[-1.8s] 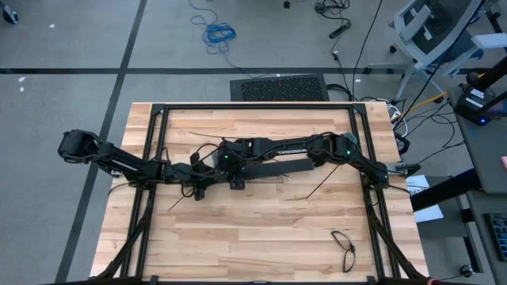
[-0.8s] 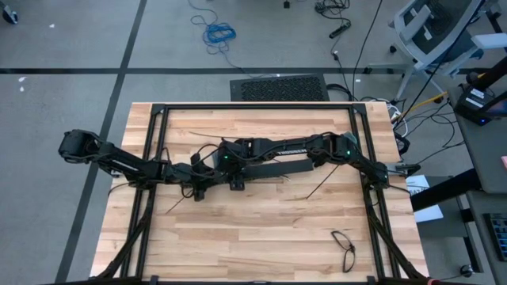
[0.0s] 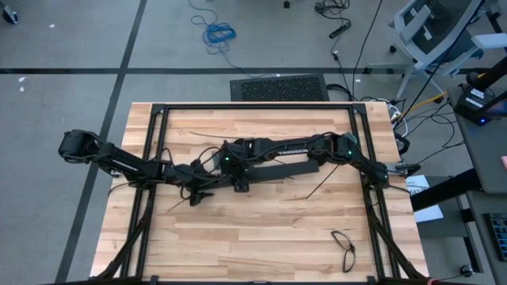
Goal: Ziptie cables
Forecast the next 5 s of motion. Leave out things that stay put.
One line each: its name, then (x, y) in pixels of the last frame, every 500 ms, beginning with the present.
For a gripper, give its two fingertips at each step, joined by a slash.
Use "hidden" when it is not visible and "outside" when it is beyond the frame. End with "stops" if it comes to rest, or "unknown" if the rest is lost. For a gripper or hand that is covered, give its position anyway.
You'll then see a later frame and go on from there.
black slotted cable duct: (256, 175) (261, 181) (268, 184) (263, 182) stops
bundle of colored wires: (248, 175) (252, 180) (257, 182) (254, 180) stops
robot's left gripper: (214, 178)/(214, 195) (214, 184)/(212, 202) (217, 183)/(216, 201) (221, 177)/(223, 193) stops
robot's right gripper: (232, 181)/(231, 170) (239, 190)/(238, 179) (246, 191)/(246, 181) (240, 188)/(240, 178) stops

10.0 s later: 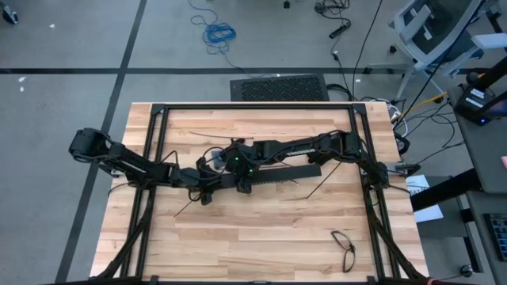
black slotted cable duct: (257, 177) (257, 177) (256, 178) (261, 176) (266, 174) (272, 173) stops
bundle of colored wires: (249, 176) (249, 176) (247, 177) (252, 175) (256, 174) (261, 172) stops
robot's left gripper: (222, 175)/(224, 186) (223, 175)/(224, 187) (222, 178)/(223, 191) (221, 177)/(223, 195) (221, 174)/(222, 192) (223, 178)/(223, 196) (226, 174)/(229, 192) (223, 175)/(226, 192) (219, 177)/(222, 194) stops
robot's right gripper: (232, 186)/(232, 175) (232, 186)/(232, 175) (231, 186)/(231, 175) (232, 185)/(232, 174) (244, 186)/(243, 176) (252, 181)/(251, 171) (249, 179)/(248, 169) (247, 181)/(246, 170) (250, 183)/(250, 171) (245, 182)/(245, 166) (244, 181)/(244, 165)

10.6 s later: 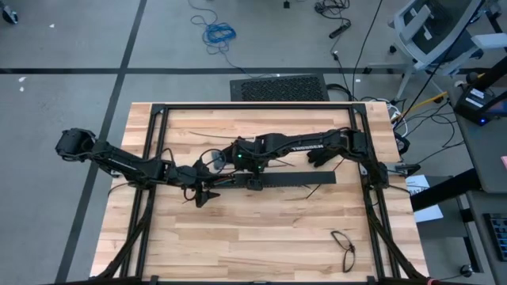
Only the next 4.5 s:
robot's left gripper: (218, 178)/(220, 195) (218, 178)/(220, 195) (217, 179)/(220, 196) (217, 179)/(219, 196) (217, 179)/(219, 196) (217, 179)/(219, 196) (220, 165)/(221, 184) (225, 164)/(225, 182) (232, 165)/(232, 183) (231, 168)/(230, 184)

